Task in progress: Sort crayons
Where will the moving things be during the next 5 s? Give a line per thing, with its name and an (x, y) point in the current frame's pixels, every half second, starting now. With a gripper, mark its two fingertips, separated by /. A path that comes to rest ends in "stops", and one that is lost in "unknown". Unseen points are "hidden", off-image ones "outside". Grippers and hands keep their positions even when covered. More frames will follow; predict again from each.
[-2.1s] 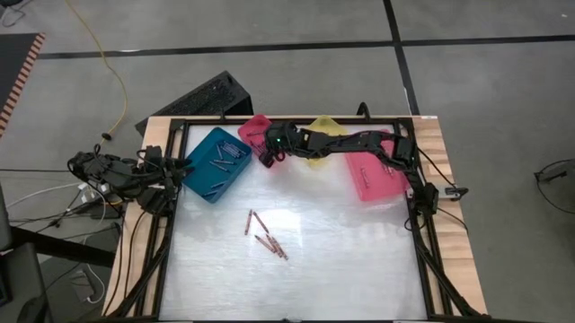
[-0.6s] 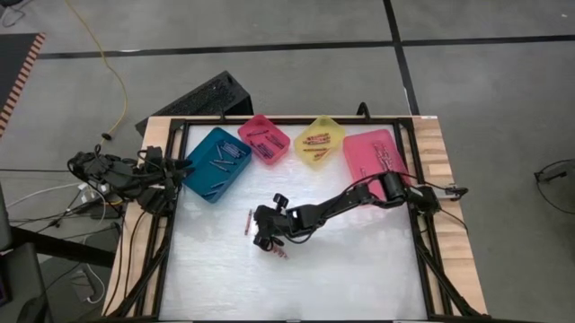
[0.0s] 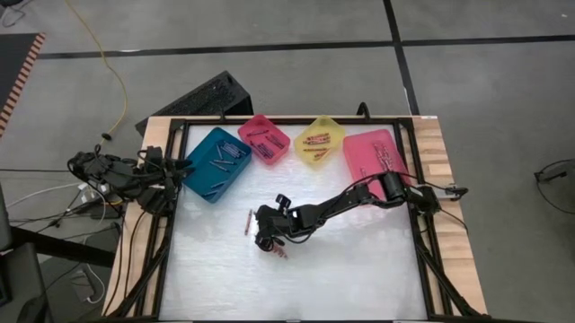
robot's right gripper: (260, 220)/(261, 217) (264, 217)/(265, 215) (255, 222)/(256, 218) (254, 227)/(255, 223) (254, 231)/(256, 225) (254, 232)/(255, 227) (258, 221)/(259, 215) (264, 209)/(266, 204) (270, 205)/(272, 200) (275, 206)/(276, 205) (268, 194)/(268, 194)

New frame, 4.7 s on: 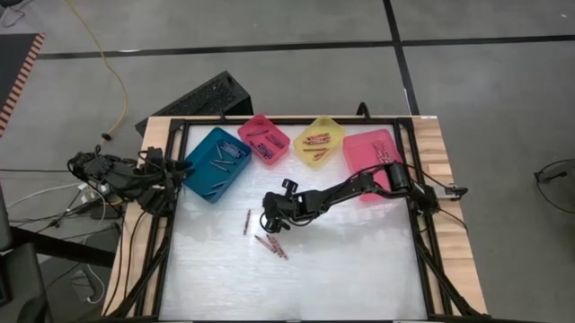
robot's right gripper: (272, 205)/(272, 205) (272, 175)/(272, 175) (302, 131)/(302, 130) (312, 140)/(312, 140) (312, 133)/(312, 133) (313, 137)/(313, 137) (314, 141)/(315, 141) (312, 140)/(313, 137) (284, 172)/(286, 168) (277, 233)/(279, 228) (277, 243)/(279, 238)

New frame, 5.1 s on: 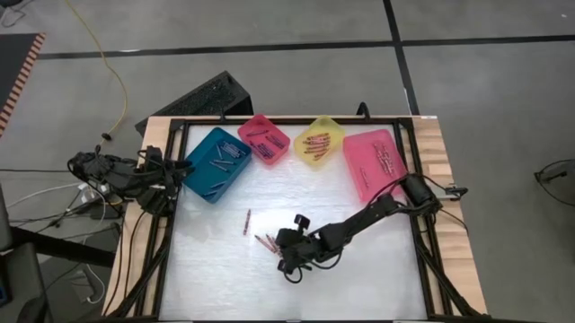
red crayon: (279, 249) (281, 247) (285, 241) (289, 232) hidden hidden hidden hidden hidden hidden (381, 167)
orange crayon: (265, 244) (259, 248) (248, 255) (242, 259) stops
robot's left gripper: (193, 164)/(196, 169) (193, 164)/(196, 169) (193, 164)/(196, 169) (193, 164)/(196, 169) (203, 177)/(204, 183) (215, 206)/(215, 213) (221, 210)/(220, 217) stops
robot's right gripper: (277, 244)/(279, 239) (277, 248)/(279, 244) (286, 242)/(287, 239) (286, 235)/(287, 235) (303, 201)/(304, 201) (354, 169)/(354, 169) (374, 163)/(374, 163) (384, 165)/(385, 165) (380, 163)/(384, 163) (329, 168)/(333, 166) (280, 214)/(284, 209)

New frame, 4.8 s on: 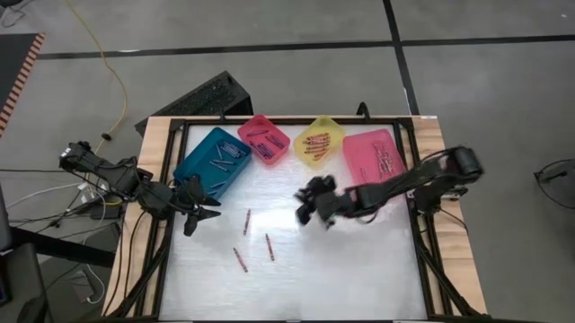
orange crayon: (270, 248) hidden hidden hidden (255, 251) (249, 253) (243, 255) (243, 255) (243, 255) (245, 254) (248, 254)
robot's left gripper: (221, 205)/(221, 213) (221, 205)/(221, 213) (221, 206)/(221, 213) (221, 206)/(221, 213) (221, 206)/(221, 213) (220, 229)/(219, 237) (225, 249)/(224, 258) (236, 260)/(233, 267) (236, 261)/(232, 268) stops
robot's right gripper: (296, 194)/(300, 190) (269, 228)/(273, 223) (268, 241)/(272, 236) (270, 246)/(274, 241) (264, 245)/(268, 240) (254, 246)/(255, 239) (259, 243)/(260, 236) (264, 242)/(265, 234) stops

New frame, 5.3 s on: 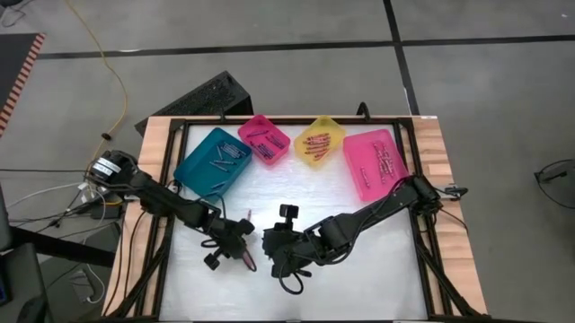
orange crayon: (251, 253) (267, 245) (279, 240) (290, 236) hidden hidden hidden hidden hidden hidden hidden
orange crayon: (247, 257) (260, 246) (273, 241) (288, 237) (300, 231) (305, 229) stops
robot's left gripper: (242, 257)/(242, 257) (248, 254)/(248, 254) (252, 249)/(252, 249) (228, 234)/(227, 234) (212, 213)/(208, 219) (218, 216)/(213, 224) (223, 219)/(219, 227) (219, 214)/(216, 222) (204, 199)/(200, 207) (203, 191)/(200, 199) (203, 190)/(200, 199)
robot's right gripper: (265, 239)/(266, 232) (272, 230)/(274, 223) (302, 223)/(306, 218) (300, 223)/(306, 217) (303, 225)/(311, 215) (309, 223)/(317, 214) (314, 221)/(318, 216) (314, 216)/(316, 214) (308, 207)/(309, 207) (292, 182)/(292, 182) (309, 138)/(309, 138)

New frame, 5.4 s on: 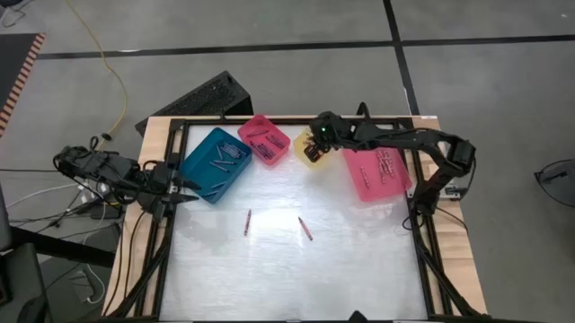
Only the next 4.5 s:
robot's right gripper: (313, 138)/(313, 137) (315, 139)/(316, 138) (308, 144)/(311, 142) (287, 200)/(288, 197) (301, 222)/(303, 218) (305, 225)/(308, 222) (305, 227)/(307, 223) (304, 230)/(306, 227) (306, 228)/(306, 228) (303, 217)/(303, 217)

